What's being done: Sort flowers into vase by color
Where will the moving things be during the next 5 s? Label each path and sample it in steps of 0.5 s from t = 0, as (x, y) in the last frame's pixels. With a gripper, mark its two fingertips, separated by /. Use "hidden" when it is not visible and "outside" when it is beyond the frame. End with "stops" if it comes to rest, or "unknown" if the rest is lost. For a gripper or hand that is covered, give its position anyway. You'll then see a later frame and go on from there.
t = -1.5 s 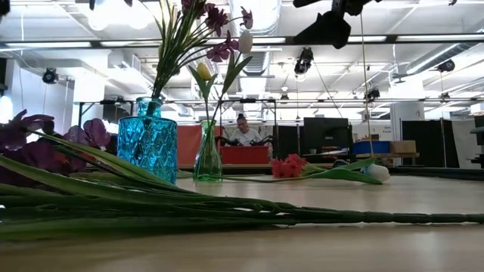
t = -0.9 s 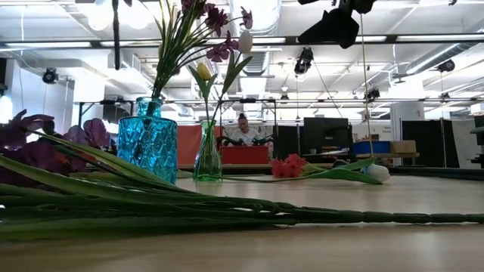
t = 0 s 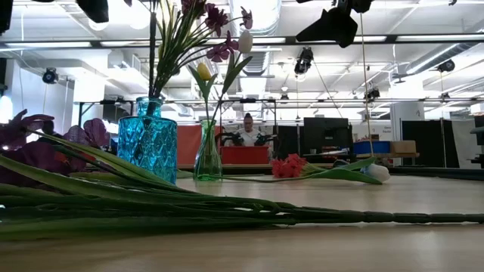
white tulip: (333, 175) (333, 175) (333, 175) (333, 175) (333, 175) (333, 175) (333, 175) (335, 175) (344, 175) (354, 176) (364, 176)
flower bunch with thin dark stems: (154, 19) (154, 29) (155, 39) (155, 45) (155, 45) (155, 45) (154, 45) (150, 45) (148, 46) (146, 46) (144, 47)
robot's left gripper: outside outside outside (94, 19)/outside (97, 31)/(93, 8) outside (154, 18)/(159, 7) (142, 20)/(143, 19) (119, 1)/outside (95, 30)/(90, 21) (93, 39)/(89, 30)
robot's right gripper: (297, 2)/(297, 37) (297, 2)/(297, 37) (299, 5)/(299, 40) (309, 47)/(316, 73) (318, 118)/(327, 123) (315, 127)/(326, 131) (315, 125)/(326, 129) (314, 124)/(325, 129) (318, 129)/(326, 132) (343, 182)/(342, 175) (405, 171)/(396, 168)

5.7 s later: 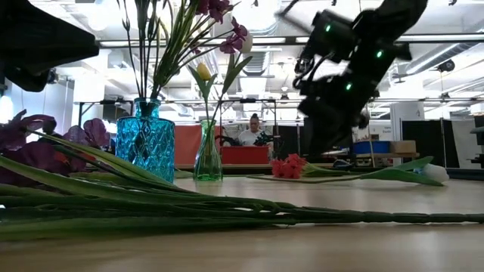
white tulip: (380, 176) (390, 179) (398, 181) (400, 181) (403, 181) (392, 163) (361, 118) (296, 34) (278, 24) (266, 26) (254, 31)
robot's left gripper: (96, 48)/(94, 40) (96, 50)/(94, 43) (96, 50)/(93, 42) (97, 47)/(94, 41) (98, 64)/(97, 63) (99, 64)/(98, 64) (99, 65)/(98, 64) (101, 34)/(99, 28) outside outside outside
robot's right gripper: (310, 155)/(315, 154) (311, 184)/(311, 184) (452, 160)/(452, 160) (425, 141)/(449, 145) (398, 174)/(450, 183) (413, 183)/(421, 184) (367, 123)/(367, 124) (296, 38)/(296, 38) outside (266, 11)/(266, 11) (243, 13)/(243, 13)

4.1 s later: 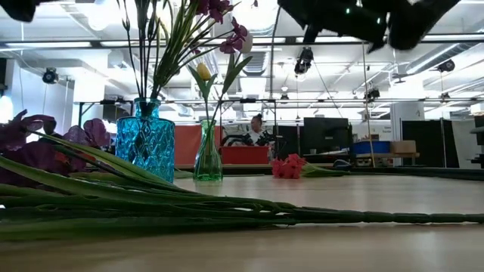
white tulip: (275, 23) (263, 27) (252, 32) (240, 36) (236, 42) (233, 48) (229, 57) (227, 75) (226, 89) stops
robot's right gripper: outside (262, 9)/(262, 10) (239, 15)/(239, 16) (236, 28)/(236, 29) (237, 19)/(237, 19) (230, 30)/(230, 30) (224, 49)/(224, 50) (221, 52)/(223, 59) (229, 59)/(230, 69) (253, 64)/(255, 74) (304, 87)/(307, 90)

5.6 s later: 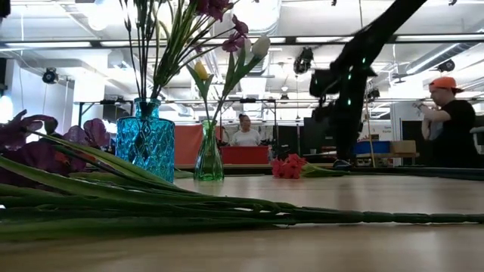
red flower bunch: (314, 168) (314, 168) (316, 155) (314, 77) (318, 11) hidden hidden hidden hidden hidden hidden
robot's right gripper: (339, 157)/(343, 156) (345, 174)/(346, 171) (343, 169)/(344, 169) (326, 88)/(326, 88) outside outside outside outside outside outside outside

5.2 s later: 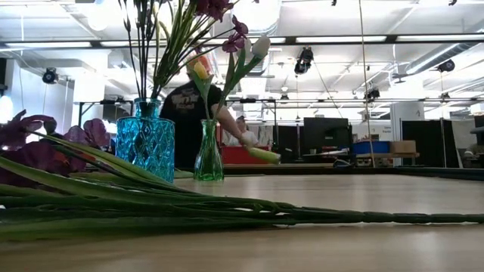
red flower bunch: hidden (132, 11) (142, 15) (144, 23) (145, 25) (145, 27) (146, 31) (146, 32) (147, 37) (149, 44) (150, 47)
robot's left gripper: outside outside outside outside outside outside outside outside outside (161, 13)/(163, 10) (158, 33)/(159, 30)

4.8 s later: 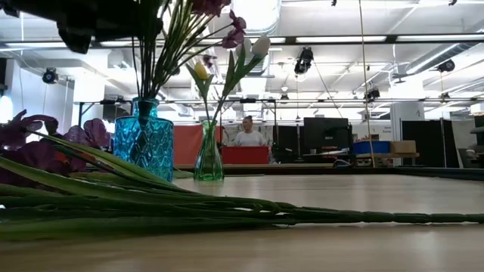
purple flower bunch with long leaves: (144, 193) (144, 193) (144, 193) (144, 193) (144, 193) (144, 193) (144, 193) (141, 195) (176, 92) hidden hidden
robot's left gripper: (159, 27)/(161, 24) (159, 32)/(161, 28) (146, 20)/(152, 7) outside outside outside outside outside outside outside outside
robot's right gripper: outside outside outside outside (341, 14)/(334, 38) (336, 8)/(322, 43) (252, 76)/(253, 105) (259, 240)/(260, 217) (278, 196)/(277, 195) outside outside

